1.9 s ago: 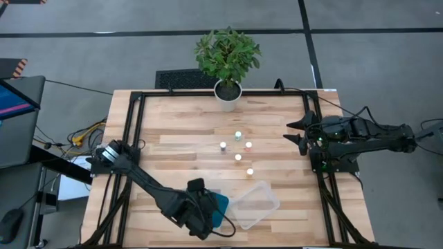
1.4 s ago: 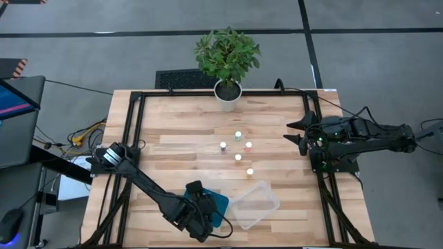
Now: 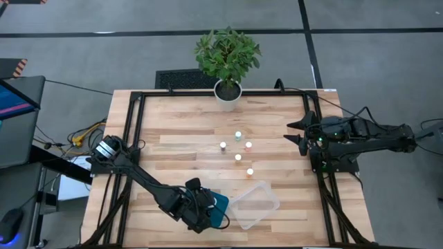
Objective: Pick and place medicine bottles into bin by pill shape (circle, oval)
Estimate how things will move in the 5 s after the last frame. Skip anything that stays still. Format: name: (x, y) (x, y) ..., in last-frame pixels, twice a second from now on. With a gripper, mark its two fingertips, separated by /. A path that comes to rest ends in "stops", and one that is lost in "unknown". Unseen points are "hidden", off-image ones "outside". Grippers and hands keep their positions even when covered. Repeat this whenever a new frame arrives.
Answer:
robot's left gripper: (209, 196)/(212, 207) (206, 195)/(209, 205) (207, 195)/(209, 205) (207, 195)/(209, 206) (205, 194)/(207, 205) (205, 193)/(206, 209) (208, 192)/(210, 209) (206, 182)/(211, 198) (215, 144)/(222, 159) (225, 135)/(230, 149) (225, 137)/(229, 150)

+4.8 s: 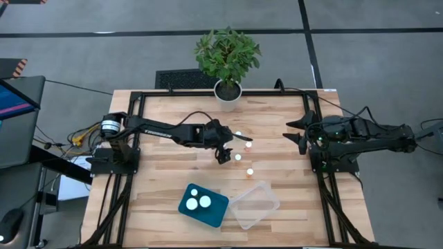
robot's left gripper: (228, 136)/(232, 149) (224, 135)/(229, 148) (220, 130)/(225, 143) (221, 133)/(226, 146) (222, 134)/(228, 146) (221, 136)/(226, 147) (223, 137)/(227, 148) stops

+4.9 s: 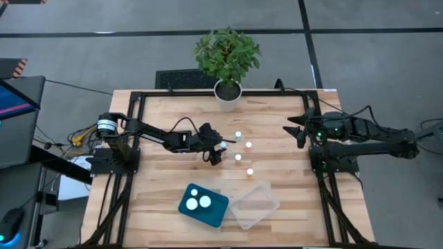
red pill bottle: (223, 147) (223, 147) (224, 147) (221, 150) (217, 176) (220, 201) (219, 201) (220, 201) (220, 204) (220, 207) (219, 211)
robot's left gripper: (222, 138)/(226, 149) (223, 139)/(227, 149) (224, 141)/(225, 145) (225, 139)/(227, 144) (219, 174)/(220, 180) (225, 200)/(226, 206) (222, 197)/(223, 203) (222, 197)/(222, 203) (225, 198)/(224, 205) (226, 197)/(225, 205) (224, 167)/(226, 174)

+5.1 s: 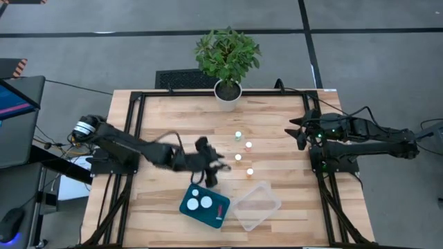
yellow pill bottle: (238, 159) (238, 159) (238, 159) (238, 159) (238, 159) (238, 159) (238, 159) (238, 159) (238, 159) (242, 161) (246, 163)
robot's left gripper: (224, 157)/(227, 165) (225, 155)/(227, 165) (224, 162)/(226, 173) (214, 143)/(216, 154) (209, 135)/(211, 146) (232, 144)/(233, 155) (241, 150)/(242, 160) (240, 152)/(242, 162) (238, 152)/(240, 162) (239, 156)/(240, 159) (246, 159)/(247, 162)
robot's right gripper: (284, 130)/(290, 121) (281, 135)/(286, 126) (274, 138)/(279, 129) (261, 139)/(266, 130) (249, 140)/(254, 130) (261, 128)/(266, 119) (269, 131)/(273, 122) stops

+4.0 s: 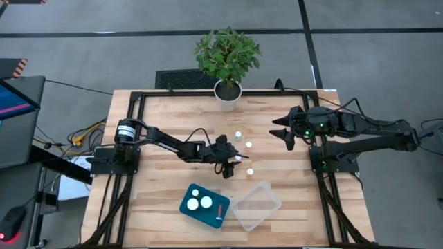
yellow pill bottle: (238, 159) (242, 161) (246, 163) (251, 165) (255, 183) (261, 189) (263, 192) stops
robot's left gripper: (238, 152)/(240, 162) (239, 156)/(240, 159) (246, 159)/(247, 162) (251, 163)/(252, 167) (257, 179)/(257, 183) (267, 196)/(267, 201) (265, 189)/(266, 193) (264, 187)/(265, 194) (265, 187)/(267, 194) (267, 182)/(270, 191) (251, 163)/(257, 178)
robot's right gripper: (270, 131)/(273, 122) (270, 131)/(273, 122) (270, 131)/(273, 122) (271, 133)/(274, 124) (273, 132)/(278, 123) (275, 132)/(280, 124) (275, 133)/(280, 124) (275, 133)/(280, 124) (275, 133)/(280, 124) (276, 132)/(281, 123) (282, 129)/(287, 120)

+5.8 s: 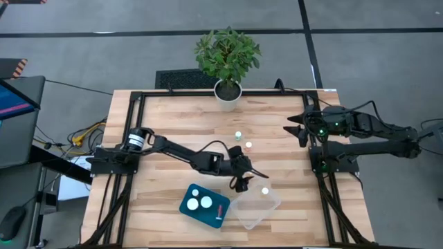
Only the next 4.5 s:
orange pill bottle: hidden hidden hidden hidden hidden (251, 163) (249, 184) (260, 196) stops
robot's left gripper: (250, 162)/(253, 176) (251, 165)/(252, 176) (251, 167)/(252, 177) (251, 169)/(251, 176) (251, 167)/(252, 172) (252, 157)/(254, 162) (249, 178)/(251, 184) (259, 191)/(261, 196) (258, 191)/(260, 196) (257, 188)/(259, 193)

